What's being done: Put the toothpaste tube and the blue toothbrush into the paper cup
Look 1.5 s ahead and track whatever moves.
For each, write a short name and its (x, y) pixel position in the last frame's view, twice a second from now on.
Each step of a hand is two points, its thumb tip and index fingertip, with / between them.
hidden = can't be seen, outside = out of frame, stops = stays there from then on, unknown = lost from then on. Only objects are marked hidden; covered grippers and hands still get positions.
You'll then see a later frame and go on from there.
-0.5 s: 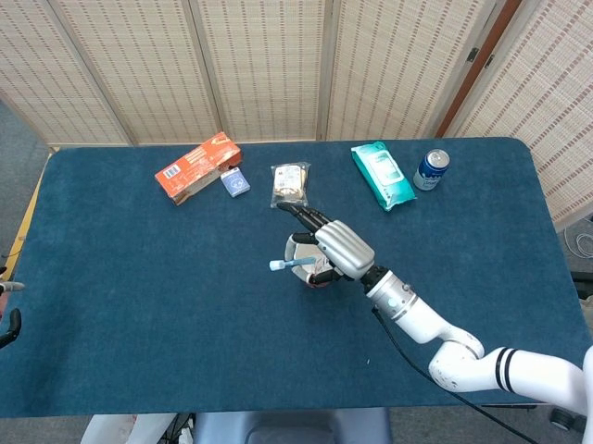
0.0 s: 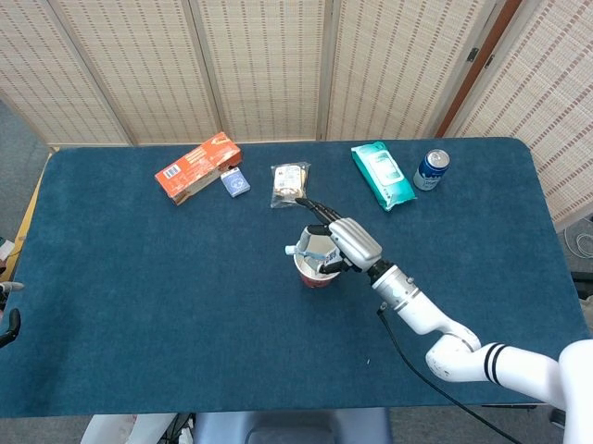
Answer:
blue toothbrush: (306, 253) (308, 260) (299, 264) (302, 246)
right robot hand: (307, 260)/(299, 250) (309, 265)/(304, 256) (313, 271)/(305, 253) (314, 276)/(304, 255)

